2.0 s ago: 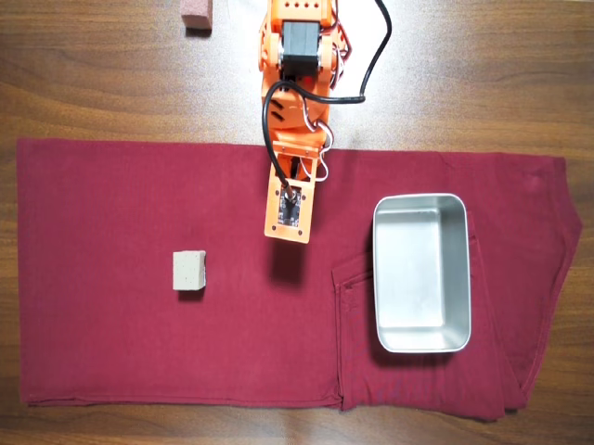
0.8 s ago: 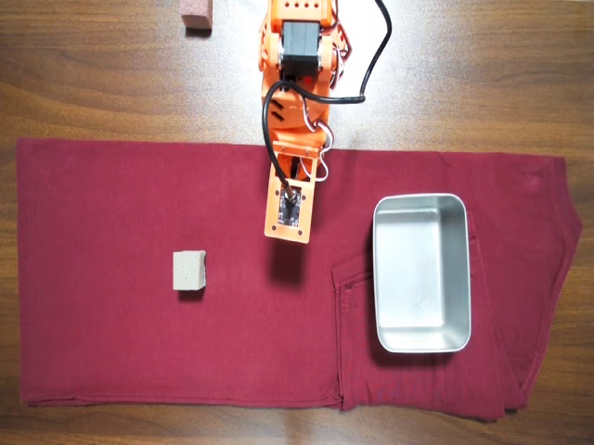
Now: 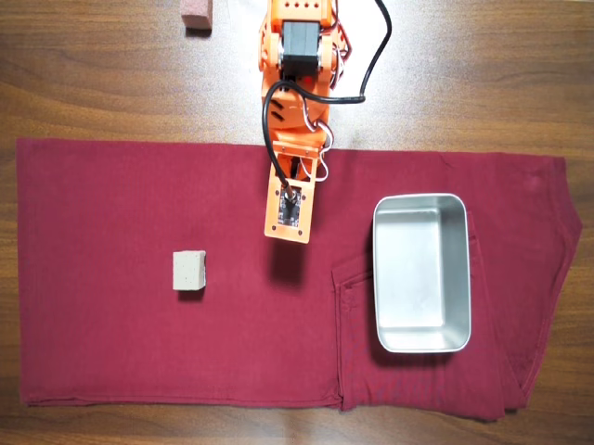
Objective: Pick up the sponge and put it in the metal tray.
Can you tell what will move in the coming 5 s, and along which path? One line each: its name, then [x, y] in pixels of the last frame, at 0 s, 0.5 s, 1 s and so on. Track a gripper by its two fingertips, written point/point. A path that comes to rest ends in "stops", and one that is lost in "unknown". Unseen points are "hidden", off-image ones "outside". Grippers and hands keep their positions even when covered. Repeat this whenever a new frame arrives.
grey sponge cube: [189, 270] [189, 270] [189, 270] [189, 270] [189, 270] [187, 270] [181, 270] [263, 277] [367, 286] hidden [399, 235]
orange robot gripper: [289, 210]/[295, 210] [289, 210]/[295, 210] [282, 222]/[289, 224] [223, 252]/[273, 277] [171, 239]/[246, 280] [165, 249]/[218, 288] [168, 262]/[195, 291] [250, 274]/[277, 292] [350, 286]/[385, 293] [397, 266]/[435, 269] [399, 250]/[463, 255]

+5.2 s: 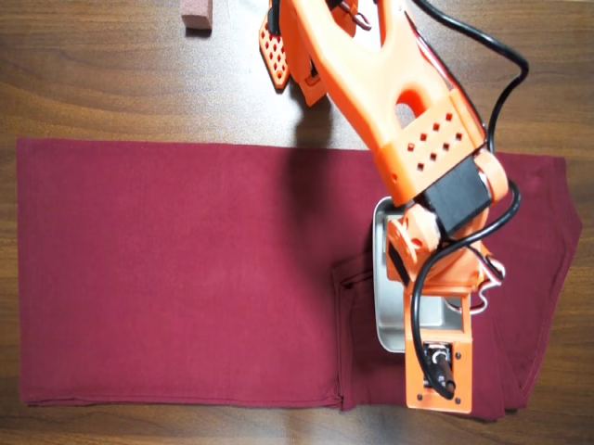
orange robot gripper: [398, 249]/[479, 256] [394, 254]/[527, 265] [398, 252]/[540, 266] [372, 261]/[415, 260] [298, 224]/[305, 225] [293, 214]/[300, 215] stops

